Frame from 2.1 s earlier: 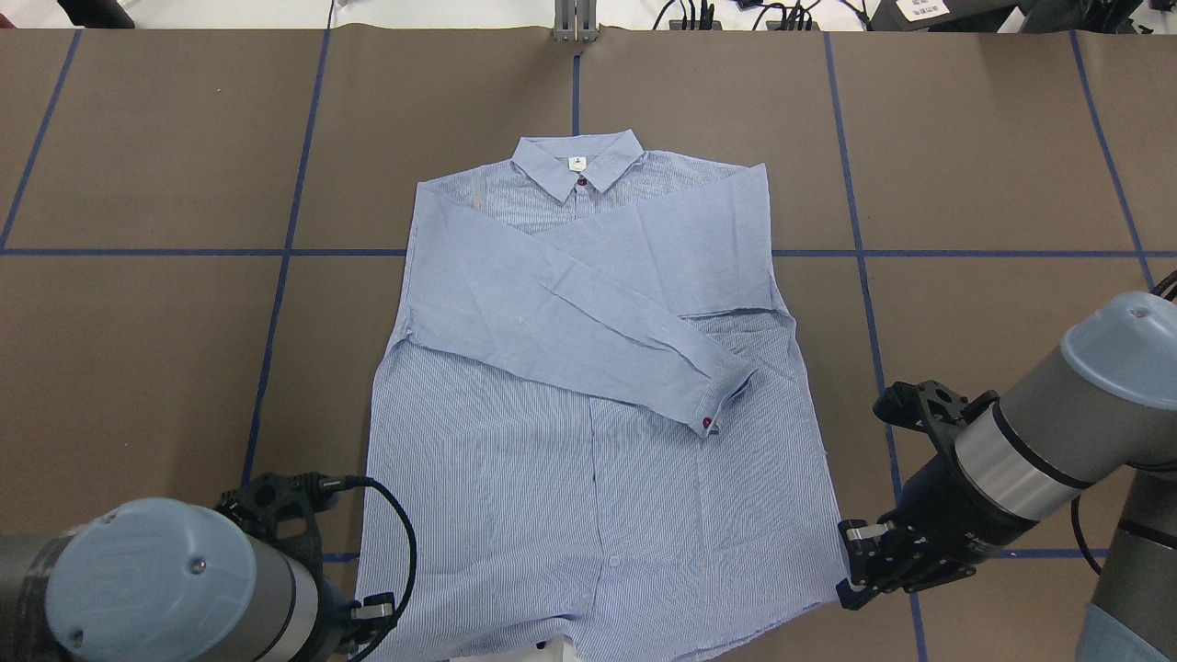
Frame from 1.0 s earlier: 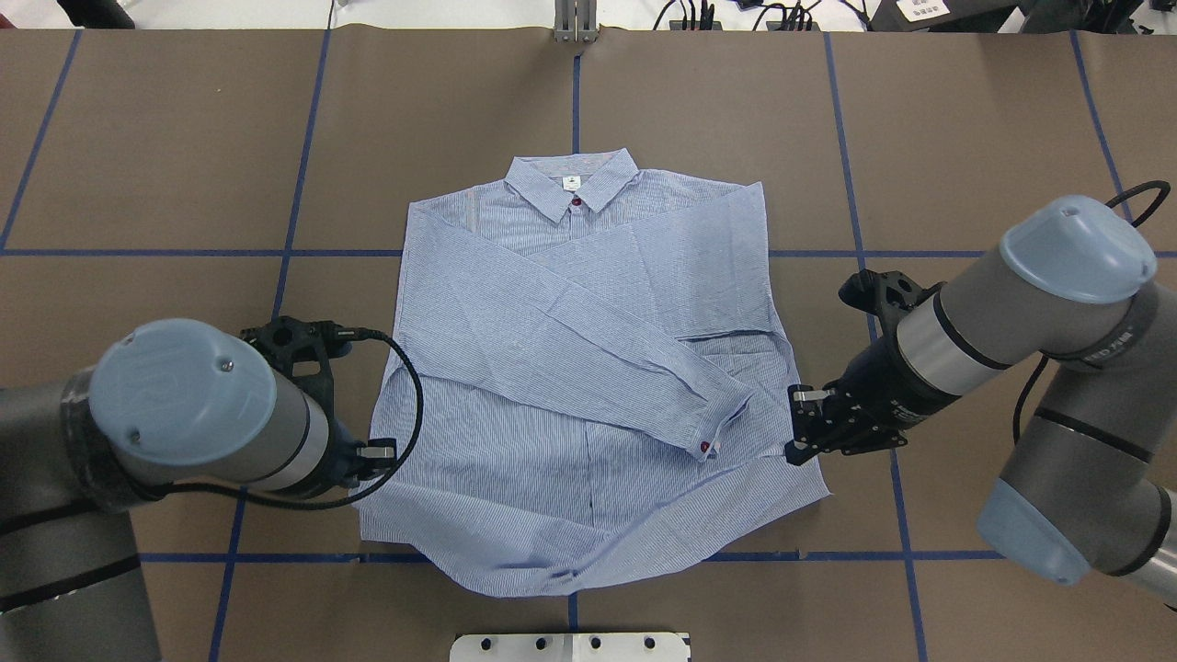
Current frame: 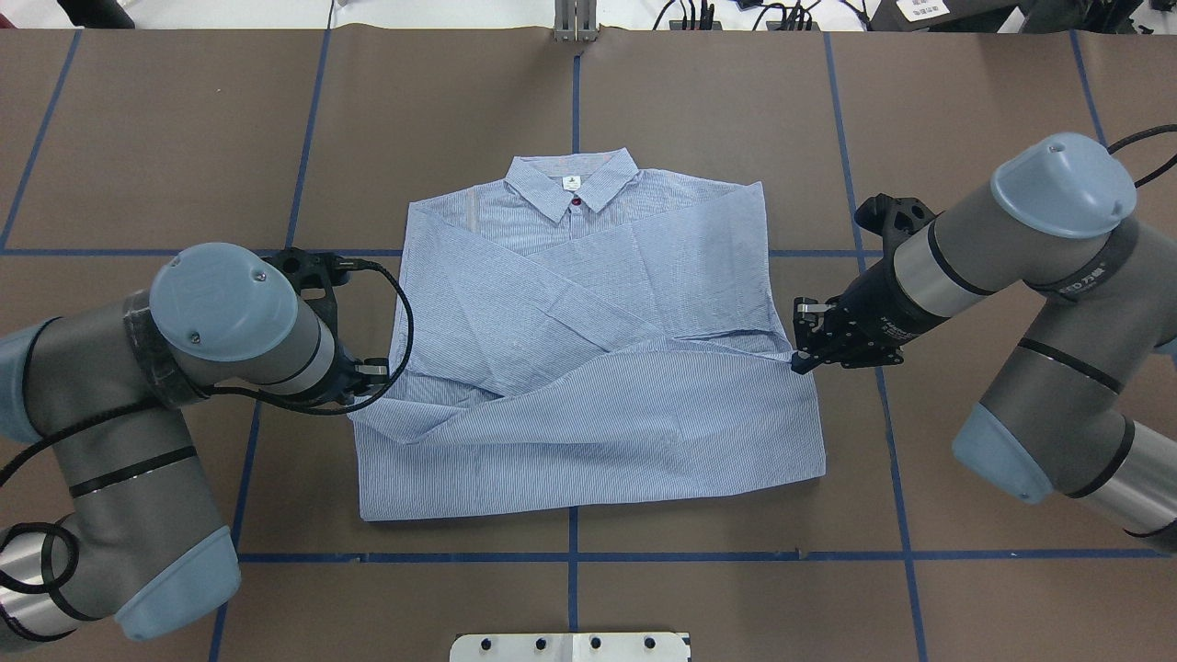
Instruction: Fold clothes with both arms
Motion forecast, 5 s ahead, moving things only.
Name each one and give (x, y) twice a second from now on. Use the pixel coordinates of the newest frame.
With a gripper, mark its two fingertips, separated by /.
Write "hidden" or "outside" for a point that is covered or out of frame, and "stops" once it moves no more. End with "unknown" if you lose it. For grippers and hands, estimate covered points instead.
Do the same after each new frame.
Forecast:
light blue striped shirt: (588, 346) (586, 341) (584, 336) (582, 329) (583, 315) (584, 301) (581, 290) stops
robot's left gripper: (348, 395)/(349, 395) (337, 369)/(337, 369) (336, 355)/(336, 355) (338, 320)/(339, 320) (340, 263)/(341, 263) (370, 221)/(370, 220) (359, 188)/(360, 188) (357, 186)/(357, 186) (364, 181)/(365, 181) (349, 172)/(364, 170) (297, 158)/(363, 155)
robot's right gripper: (795, 366)/(795, 366) (804, 355)/(805, 356) (803, 342)/(804, 342) (794, 292)/(795, 293) (791, 220)/(792, 220) (778, 184)/(779, 184) (780, 156)/(780, 156) (787, 159)/(788, 159) (773, 154)/(773, 154) (762, 147)/(787, 159) (774, 174)/(834, 197)

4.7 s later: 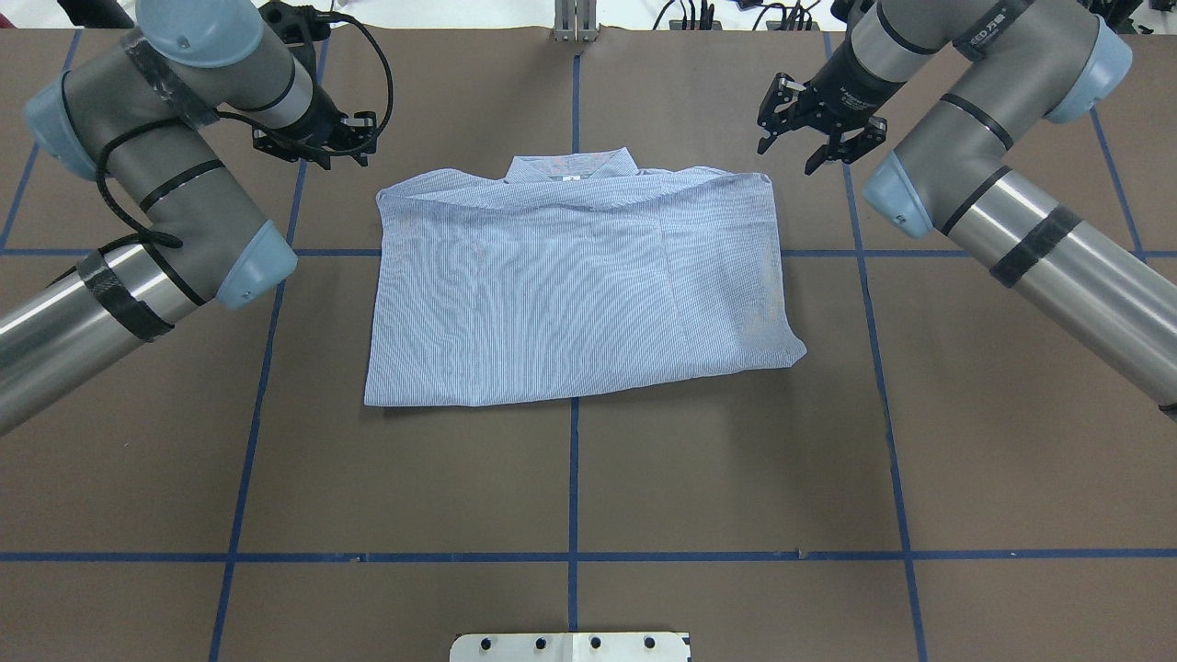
light blue striped shirt: (577, 283) (577, 283) (577, 283) (577, 283) (577, 283) (577, 283) (580, 287) (631, 323) (702, 398) (738, 456) (739, 458)
robot's left gripper: (330, 163)/(361, 161) (292, 157)/(363, 153) (290, 154)/(363, 149) (290, 153)/(363, 149) (290, 155)/(364, 150) (290, 155)/(363, 151) (289, 157)/(363, 151) (284, 157)/(360, 150) (284, 156)/(361, 149) (285, 159)/(361, 152) (312, 240)/(388, 235)
robot's right gripper: (765, 152)/(804, 169) (777, 204)/(838, 227) (764, 324)/(827, 342) (754, 352)/(817, 366) (761, 340)/(816, 353) (763, 342)/(805, 352) (782, 355)/(783, 355) (835, 416)/(836, 417) (893, 548)/(894, 548) outside (833, 560)/(892, 578)

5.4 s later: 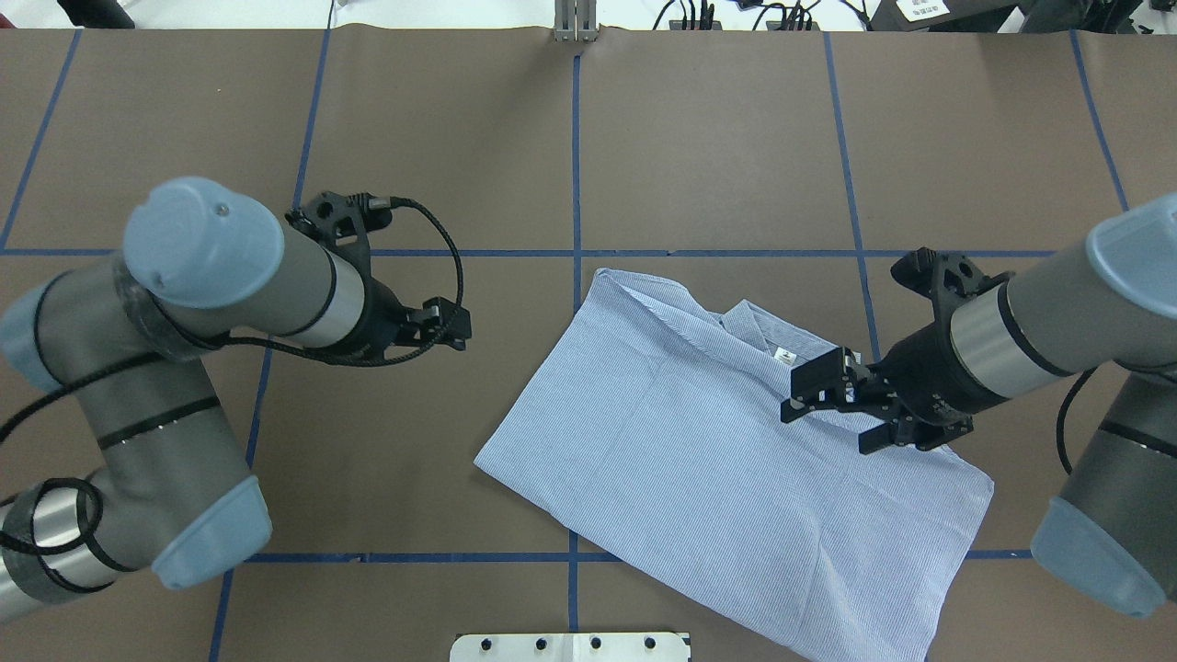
light blue striped shirt: (739, 460) (739, 460) (739, 460) (739, 460) (739, 460) (737, 458) (691, 424) (645, 390) (613, 354) (599, 331) (596, 327)
robot's left gripper: (386, 355)/(459, 342) (439, 422)/(503, 407) (461, 453)/(513, 443) (475, 466)/(515, 459) (474, 467)/(513, 461) (494, 463)/(499, 462) (468, 390)/(469, 390) (460, 252)/(460, 252) (465, 168)/(466, 168) (475, 134)/(476, 134) (453, 133)/(492, 123)
robot's right gripper: (784, 415)/(856, 444) (769, 334)/(839, 367) (769, 328)/(839, 361) (770, 328)/(840, 361) (771, 327)/(841, 360) (772, 327)/(842, 360) (774, 324)/(843, 357) (776, 318)/(845, 352) (777, 313)/(846, 347) (777, 308)/(846, 342) (749, 294)/(817, 320)

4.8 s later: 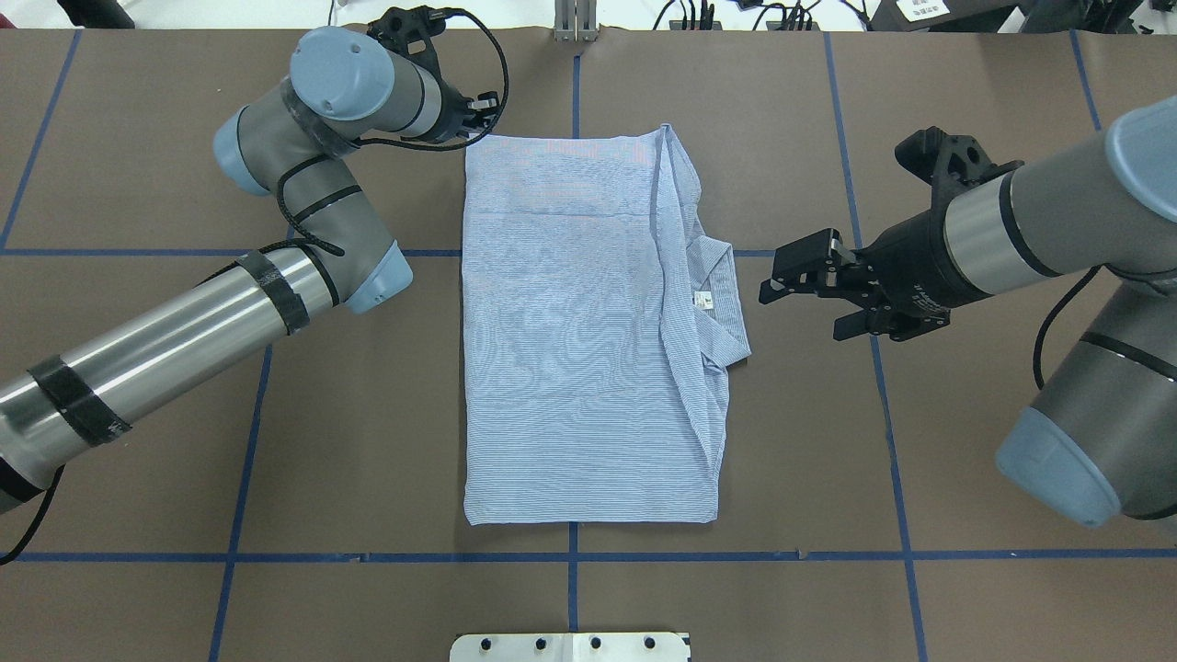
robot's left gripper: (467, 131)/(487, 126) (420, 156)/(480, 140) (365, 188)/(430, 174) (349, 195)/(413, 182) (341, 197)/(406, 184) (338, 194)/(403, 181) (341, 199)/(405, 186) (343, 202)/(407, 189) (346, 203)/(410, 189) (338, 230)/(403, 214) (377, 363)/(440, 346)
robot's right gripper: (762, 296)/(830, 328) (731, 314)/(799, 323) (666, 325)/(736, 323) (640, 321)/(706, 312) (660, 330)/(725, 312) (656, 345)/(720, 324) (667, 349)/(729, 326) (714, 319)/(776, 294) (756, 281)/(819, 256) (742, 276)/(810, 258) (695, 318)/(772, 319)

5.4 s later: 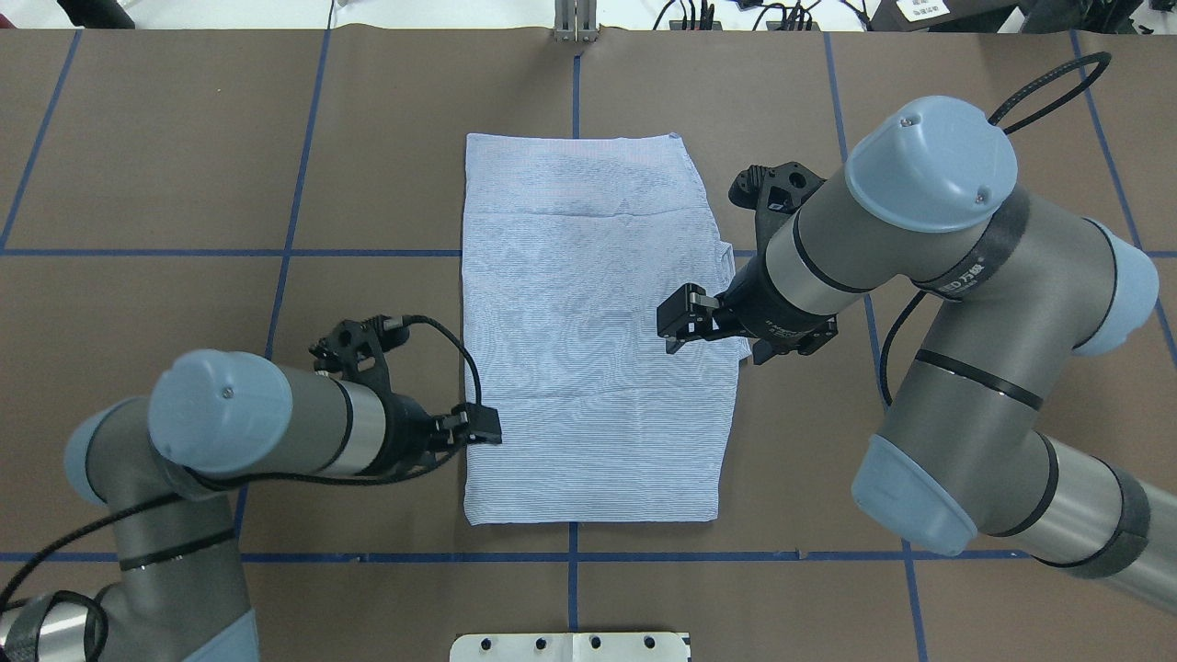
robot's left gripper: (436, 452)/(495, 434) (461, 511)/(513, 497) (462, 510)/(505, 499) (468, 504)/(495, 497) (479, 491)/(480, 491) (480, 478)/(481, 477) (479, 469)/(480, 468) (478, 464)/(478, 464) stops
robot's right gripper: (672, 345)/(752, 354) (669, 353)/(749, 366) (667, 358)/(747, 371) (665, 371)/(745, 385) (669, 379)/(749, 392) (651, 427)/(728, 452) (636, 474)/(705, 511) (639, 484)/(703, 523) (628, 482)/(691, 521) stops

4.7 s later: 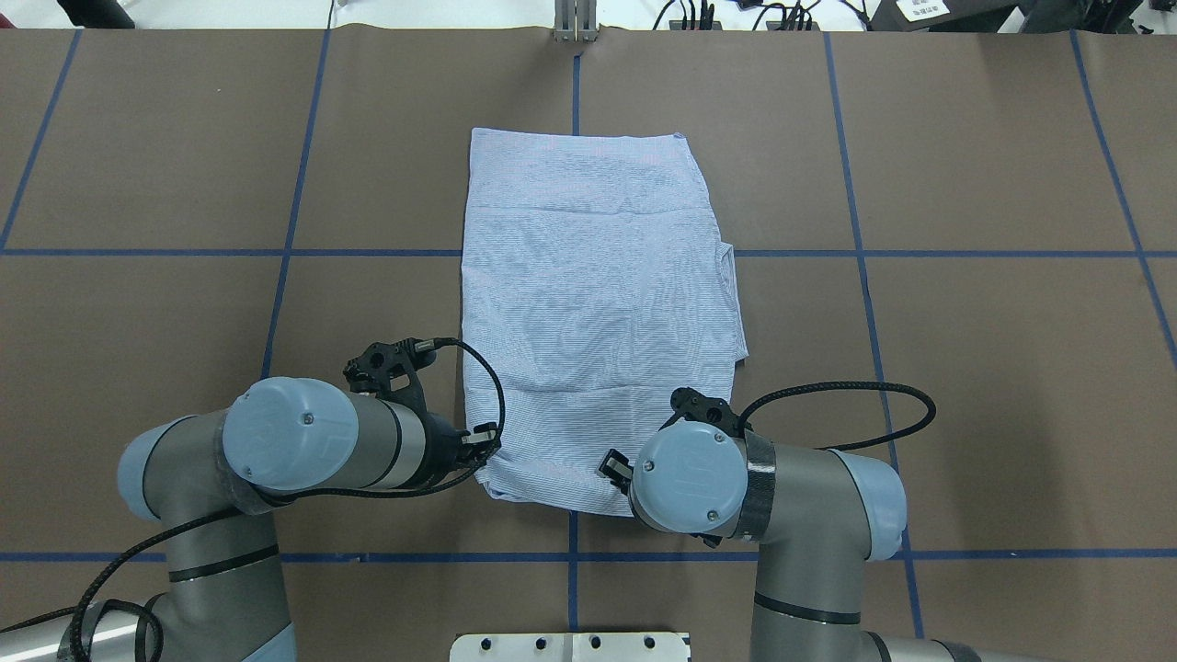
light blue striped shirt: (598, 322) (598, 322) (598, 322) (598, 322) (598, 322) (604, 341) (591, 393) (562, 476) (557, 466) (559, 430) (554, 418)
robot's left gripper: (480, 456)/(480, 456) (479, 457)/(480, 456) (479, 456)/(479, 456) (478, 454)/(479, 454) (478, 453)/(479, 453) (476, 468)/(477, 468) (444, 529)/(444, 529) (409, 639)/(410, 639) (414, 582)/(415, 582) (398, 444)/(399, 444) (407, 370)/(408, 370)
robot's right gripper: (625, 482)/(687, 521) (629, 483)/(690, 521) (637, 490)/(681, 517) (645, 494)/(660, 504) (645, 491)/(648, 493) (643, 512)/(646, 515) (644, 560)/(648, 563) (652, 605)/(656, 608) (652, 529)/(656, 532) (626, 409)/(629, 411) (604, 348)/(607, 350)

